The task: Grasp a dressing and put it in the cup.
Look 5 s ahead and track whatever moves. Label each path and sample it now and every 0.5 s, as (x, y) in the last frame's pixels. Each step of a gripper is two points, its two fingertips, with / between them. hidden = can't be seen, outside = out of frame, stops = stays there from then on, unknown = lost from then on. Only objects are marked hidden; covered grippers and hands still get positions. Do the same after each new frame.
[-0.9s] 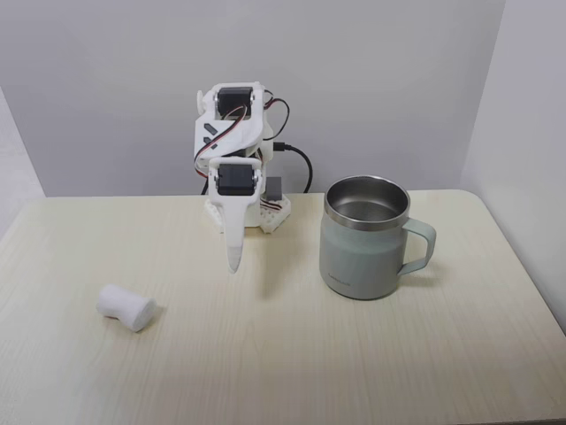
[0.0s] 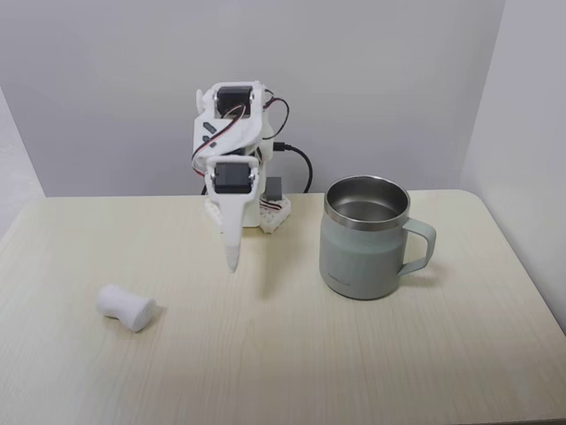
white gauze roll: (126, 307) (126, 307) (126, 307) (126, 307) (126, 307) (134, 294) (123, 232) (203, 200) (282, 168) (348, 150) (359, 185)
white robot gripper: (233, 270)/(233, 264) (193, 207)/(195, 202) (80, 232)/(127, 210) (90, 296)/(132, 260) (102, 331)/(138, 291) (120, 306)/(136, 289) (109, 243)/(126, 226) (198, 209)/(199, 197) (287, 176)/(273, 169) (362, 152)/(333, 150) (381, 168)/(341, 168)

